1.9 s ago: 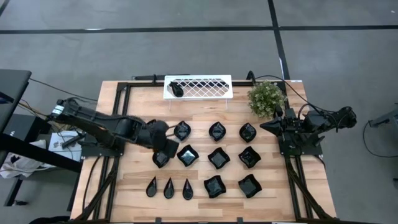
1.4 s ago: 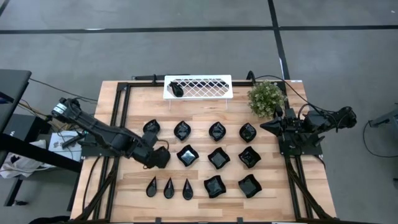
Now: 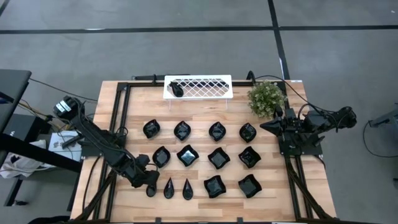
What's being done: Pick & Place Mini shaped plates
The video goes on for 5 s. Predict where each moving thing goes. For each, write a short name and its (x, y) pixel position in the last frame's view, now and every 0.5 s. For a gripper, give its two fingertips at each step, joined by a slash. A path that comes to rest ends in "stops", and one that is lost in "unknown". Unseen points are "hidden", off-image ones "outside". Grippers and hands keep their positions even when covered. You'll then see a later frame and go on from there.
black teardrop mini plate: (151, 188) (151, 188) (151, 188) (153, 187) (154, 187) (156, 181) (167, 159) (171, 131) (176, 103) (178, 87) (177, 87)
robot's left gripper: (147, 181)/(151, 182) (147, 185)/(150, 186) (149, 182)/(153, 183) (151, 182)/(153, 183) (152, 183)/(153, 183) (155, 181)/(155, 181) (166, 155)/(166, 155) (174, 118)/(174, 118) (171, 91)/(171, 91) (178, 82)/(178, 82) (174, 85)/(174, 85)

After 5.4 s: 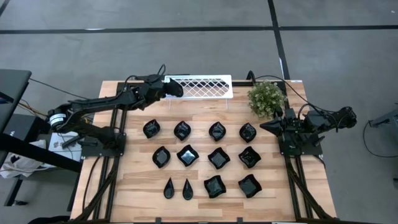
robot's left gripper: (173, 85)/(173, 85) (173, 86)/(173, 86) (174, 87)/(174, 87) (172, 86)/(174, 86) (172, 87)/(176, 87) (170, 86)/(173, 86) (182, 118)/(184, 119) (178, 147)/(180, 148) (170, 172)/(172, 172) (163, 189)/(166, 189) (160, 194)/(163, 194)

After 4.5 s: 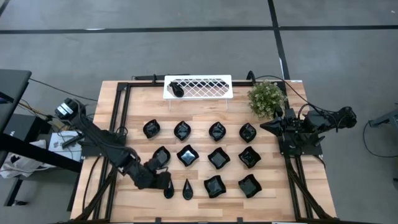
black teardrop mini plate: (169, 189) (169, 189) (169, 189) (169, 189) (169, 189) (169, 189) (169, 189) (170, 189) (170, 188) (175, 180) (182, 145)
robot's left gripper: (163, 189)/(166, 189) (160, 194)/(163, 194) (164, 189)/(166, 189) (165, 187)/(167, 187) (164, 184)/(167, 185) (166, 180)/(169, 180) (166, 182)/(169, 182) (166, 184)/(168, 185) (167, 184)/(168, 184) (172, 178)/(172, 178) (182, 144)/(182, 144)

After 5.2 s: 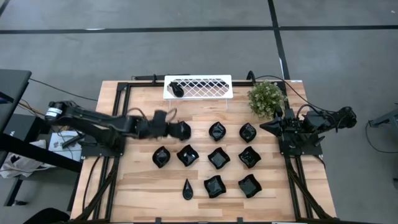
black teardrop mini plate: (184, 129) (183, 108) (182, 88) (178, 87) stops
robot's left gripper: (181, 127)/(181, 127) (179, 89)/(179, 89) (176, 80)/(176, 80) (173, 85)/(173, 85) (172, 85)/(172, 85) (172, 86)/(172, 86) (172, 86)/(173, 86) (172, 86)/(173, 86) (171, 86)/(173, 86) (177, 95)/(180, 95) (186, 122)/(188, 123)

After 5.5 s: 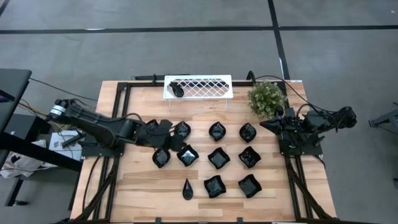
robot's left gripper: (184, 145)/(186, 145) (179, 173)/(181, 173) (182, 193)/(185, 193) (185, 190)/(187, 190) (182, 186)/(184, 186) (184, 178)/(186, 179) (183, 181)/(186, 181) (183, 185)/(186, 185) stops

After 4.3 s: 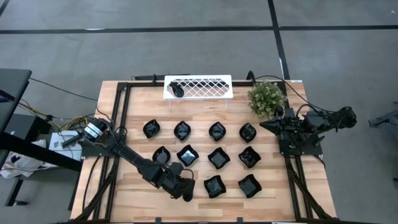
black teardrop mini plate: (187, 192) (187, 192) (188, 192) (189, 192) (190, 189) (193, 171) (197, 123) (183, 86) (178, 82) (176, 84) (174, 86)
robot's left gripper: (184, 186)/(187, 186) (185, 184)/(187, 185) (185, 184)/(187, 185) (186, 185)/(187, 186) (188, 183)/(189, 183) (194, 170)/(194, 170) (193, 118)/(193, 118) (176, 80)/(176, 80) (169, 77)/(169, 77) stops

